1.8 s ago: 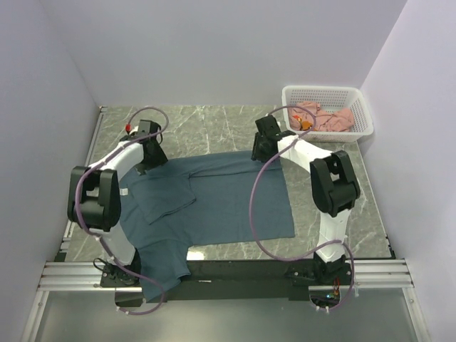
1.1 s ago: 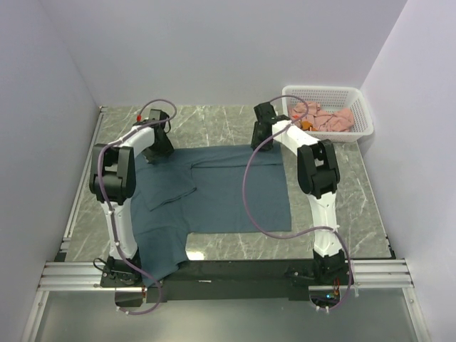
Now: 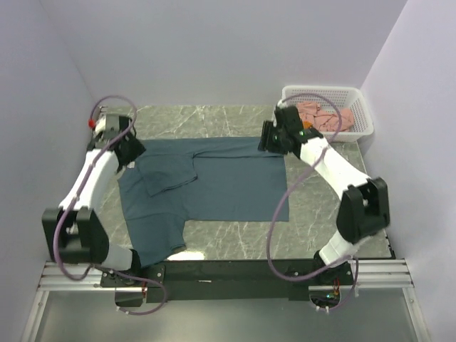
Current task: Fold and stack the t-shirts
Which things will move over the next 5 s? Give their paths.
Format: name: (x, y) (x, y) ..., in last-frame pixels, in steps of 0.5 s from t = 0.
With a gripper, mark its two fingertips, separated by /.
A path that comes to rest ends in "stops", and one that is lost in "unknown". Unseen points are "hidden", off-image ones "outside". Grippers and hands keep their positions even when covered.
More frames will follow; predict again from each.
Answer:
blue t-shirt: (195, 189) (195, 189) (195, 189) (195, 189) (195, 189) (195, 189) (195, 187) (194, 183) (193, 176) stops
robot's left gripper: (122, 167)/(138, 154) (119, 216)/(130, 204) (124, 221)/(132, 211) (129, 213)/(130, 211) (130, 212)/(130, 212) (129, 212)/(129, 212) (127, 213)/(127, 213) (125, 194)/(125, 194) (127, 182)/(127, 182) (128, 177)/(128, 177) (130, 177)/(130, 177)
robot's right gripper: (260, 149)/(271, 150) (272, 193)/(283, 194) (272, 197)/(283, 198) (276, 201)/(288, 203) (282, 215)/(293, 219) (282, 215)/(289, 218) (287, 217)/(287, 217) (288, 193)/(288, 193) (287, 179)/(287, 179) (285, 174)/(285, 174) (284, 174)/(284, 174)

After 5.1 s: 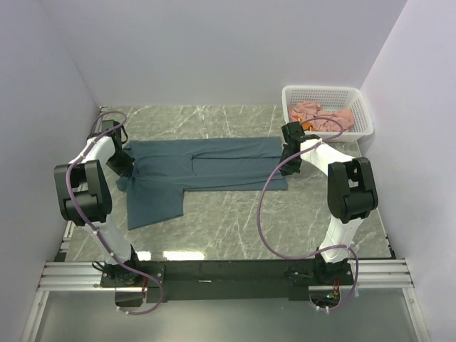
blue t-shirt: (194, 172) (194, 172) (194, 172) (194, 172) (194, 172) (195, 172) (200, 167) (203, 165) stops
robot's left gripper: (129, 176)/(129, 176) (129, 173)/(129, 173) (130, 175)/(133, 171) (117, 180)/(134, 163) (141, 215)/(153, 203) (152, 215)/(155, 213) (153, 191)/(153, 191) (157, 148)/(157, 148) (157, 142)/(157, 142) (156, 142)/(156, 142) (145, 146)/(163, 135)
robot's right gripper: (284, 174)/(284, 174) (285, 173)/(285, 173) (284, 173)/(285, 173) (282, 163)/(291, 166) (268, 187)/(278, 189) (269, 195)/(278, 197) (270, 196)/(279, 198) (270, 196)/(280, 197) (270, 195)/(280, 196) (262, 187)/(270, 188) (248, 178)/(254, 179)

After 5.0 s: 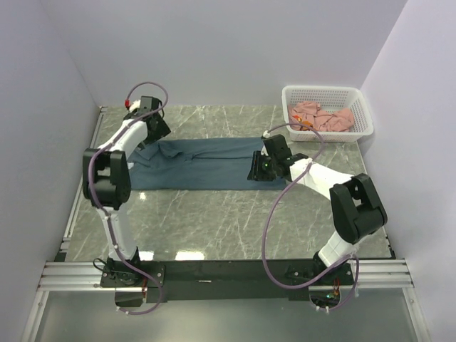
blue t-shirt: (203, 165) (203, 165) (203, 165) (203, 165) (203, 165) (205, 169) (206, 177) (207, 179) (207, 180) (204, 182) (204, 182)
robot's left gripper: (144, 147)/(162, 136) (112, 191)/(126, 173) (117, 193)/(129, 176) (119, 194)/(131, 178) (124, 192)/(130, 185) (123, 193)/(123, 193) (116, 210)/(121, 202) (114, 208)/(120, 197) (117, 208)/(117, 208) (108, 223)/(114, 208) (112, 191)/(122, 174)
robot's right gripper: (248, 178)/(254, 179) (273, 181)/(283, 186) (281, 186)/(289, 194) (279, 181)/(285, 189) (282, 185)/(284, 187) (288, 189)/(288, 189) (292, 200)/(292, 200) (292, 200)/(292, 200) (291, 200)/(291, 200) (291, 196)/(297, 201) (273, 185)/(283, 188)

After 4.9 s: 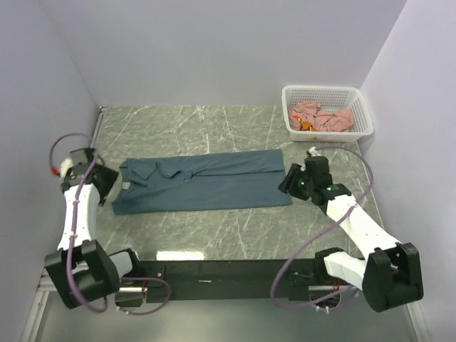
robot's left gripper: (105, 198)/(114, 180) (151, 180)/(159, 168) (160, 170)/(166, 163) (158, 172)/(162, 167) (162, 164)/(162, 164) (167, 156)/(167, 156) (170, 153)/(174, 152) (158, 155)/(173, 147) (132, 195)/(139, 186) (116, 205)/(124, 189) (136, 174)/(141, 167)
robot's right gripper: (279, 187)/(288, 191) (254, 182)/(264, 181) (257, 184)/(267, 183) (258, 188)/(268, 187) (259, 191)/(269, 191) (259, 193)/(269, 192) (257, 195)/(266, 194) (230, 188)/(239, 186) (217, 195)/(225, 193) (228, 198)/(235, 198) (230, 190)/(237, 190)

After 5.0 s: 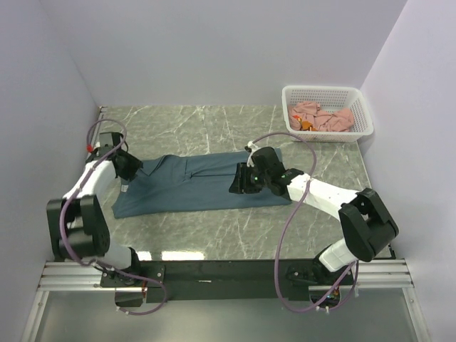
robot's left gripper: (136, 174)/(141, 167) (145, 175)/(150, 169) (148, 171)/(148, 171) (139, 169)/(139, 169) (133, 175)/(133, 175) (132, 178)/(136, 175) (132, 168)/(140, 158) (163, 169)/(168, 161) (150, 164)/(159, 151) (141, 195)/(148, 186) (138, 187)/(147, 180)
robot's right gripper: (230, 190)/(237, 190) (236, 198)/(243, 198) (236, 198)/(244, 198) (237, 197)/(245, 197) (240, 199)/(248, 199) (241, 200)/(249, 199) (242, 197)/(249, 197) (243, 197)/(250, 198) (253, 192)/(261, 192) (261, 190)/(268, 190) (253, 203)/(261, 201)

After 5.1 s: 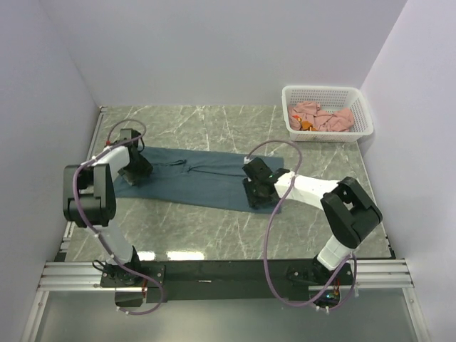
blue t-shirt: (200, 179) (201, 194) (208, 192) (208, 192) (206, 189) (202, 182) stops
robot's left gripper: (137, 185)/(148, 176) (150, 153)/(168, 148) (164, 138)/(184, 134) (166, 143)/(182, 135) (180, 158)/(195, 152) (181, 147)/(201, 142) (156, 176)/(178, 166) (162, 234)/(181, 224) (169, 248)/(188, 241) (173, 253)/(184, 249) (183, 250)/(183, 250)
robot's right gripper: (250, 206)/(258, 204) (204, 259)/(209, 253) (210, 239)/(217, 231) (237, 225)/(244, 221) (232, 233)/(238, 230) (222, 230)/(230, 227) (246, 232)/(257, 230) (246, 235)/(254, 234) (246, 239)/(247, 238) stops

